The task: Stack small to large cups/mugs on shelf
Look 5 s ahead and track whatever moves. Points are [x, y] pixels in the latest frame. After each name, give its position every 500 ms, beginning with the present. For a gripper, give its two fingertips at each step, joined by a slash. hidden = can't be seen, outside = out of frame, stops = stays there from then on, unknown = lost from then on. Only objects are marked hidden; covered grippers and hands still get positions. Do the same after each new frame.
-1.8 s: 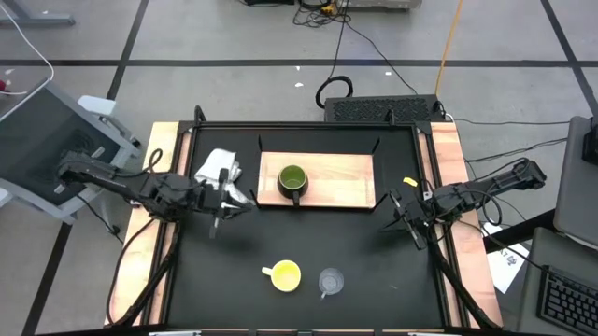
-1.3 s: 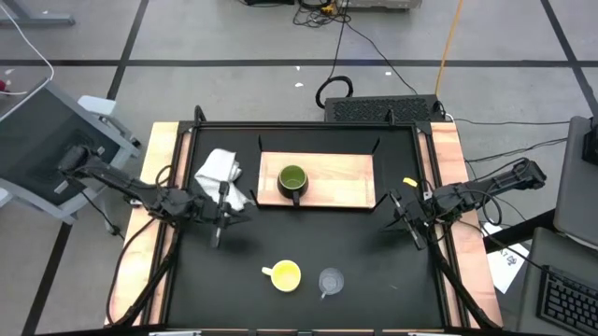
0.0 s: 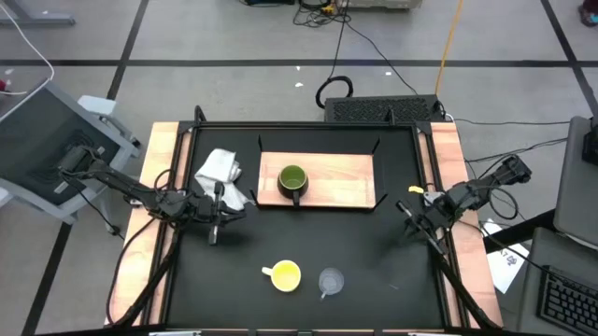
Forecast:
left gripper: [246, 217]/[246, 214] [245, 220]/[245, 217] [244, 222]/[245, 221] [245, 224]/[246, 222] [257, 242]/[260, 236] [264, 252]/[269, 243] [270, 258]/[277, 249] [277, 265]/[288, 259] [279, 267]/[291, 267] stops

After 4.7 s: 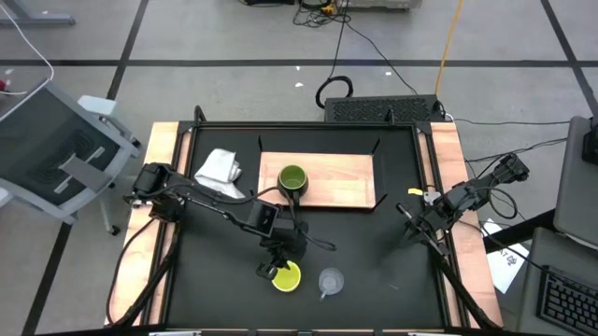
yellow mug: [285, 275] [284, 276] [282, 276] [292, 273] [301, 267] [296, 259] stops
left gripper: [278, 267]/[290, 269] [279, 267]/[288, 268] [280, 267]/[286, 268] [288, 264]/[293, 265] [295, 259]/[299, 260] [290, 252]/[295, 253] [289, 250]/[293, 251] [288, 251]/[294, 253] [287, 252]/[296, 254] [285, 253]/[298, 254] [280, 252]/[295, 249]

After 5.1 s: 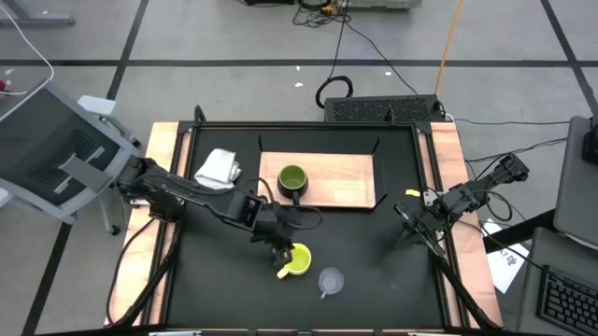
left gripper: [279, 252]/[294, 248] [273, 243]/[283, 239] [267, 234]/[271, 230] [263, 228]/[264, 224] stops
right gripper: [395, 246]/[393, 245] [395, 245]/[393, 242] [394, 243]/[392, 240] [387, 242]/[384, 238] [370, 242]/[366, 236] [344, 241]/[341, 233] [326, 242]/[323, 233] [316, 239]/[313, 231] [313, 234]/[310, 229] [305, 249]/[311, 239] [303, 251]/[309, 241]

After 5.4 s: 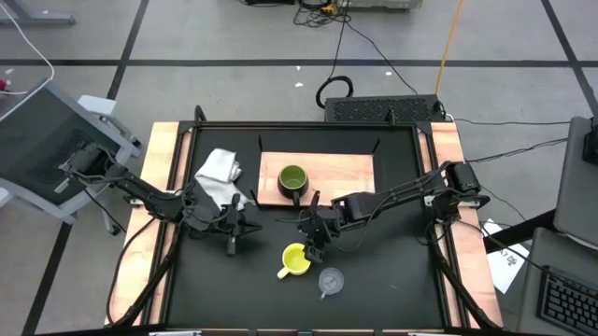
yellow mug: [296, 259] [296, 259] [297, 259] [304, 265] [303, 264] [307, 257] [318, 242] [330, 227] [335, 213] [333, 202] [331, 193]
right gripper: [302, 251]/[309, 242] [301, 255]/[310, 245] [302, 256]/[310, 248] [305, 253]/[308, 248] [304, 251]/[307, 246] [308, 243]/[311, 239] [319, 228]/[322, 224] [331, 213]/[333, 209] [336, 200]/[339, 196] [334, 190]/[337, 185] [332, 182]/[334, 177]

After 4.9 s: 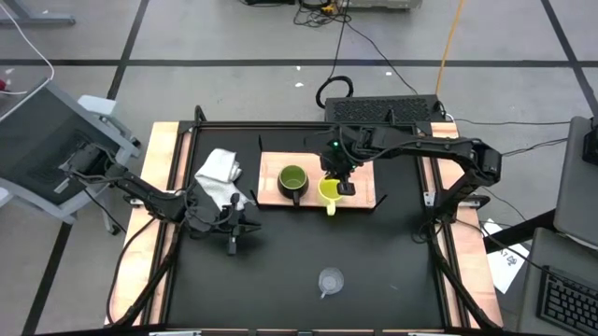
right gripper: [332, 182]/[335, 177] [331, 181]/[334, 176] [330, 180]/[333, 175] [330, 179]/[333, 175] [330, 180]/[334, 175] [330, 180]/[335, 175] [327, 182]/[335, 175] [325, 179]/[335, 172] [328, 185]/[332, 178] [338, 205]/[338, 199] [353, 228]/[352, 224]

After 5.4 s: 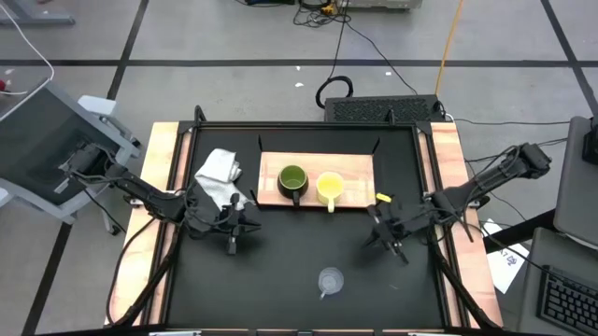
left gripper: [261, 228]/[261, 224] [261, 227]/[261, 223] [262, 226]/[262, 223] [260, 228]/[260, 225] [257, 231]/[257, 229] [254, 233]/[254, 230] [247, 224]/[247, 220] [240, 216]/[240, 211] [236, 215]/[236, 210] [234, 216]/[234, 212] [232, 217]/[232, 214]

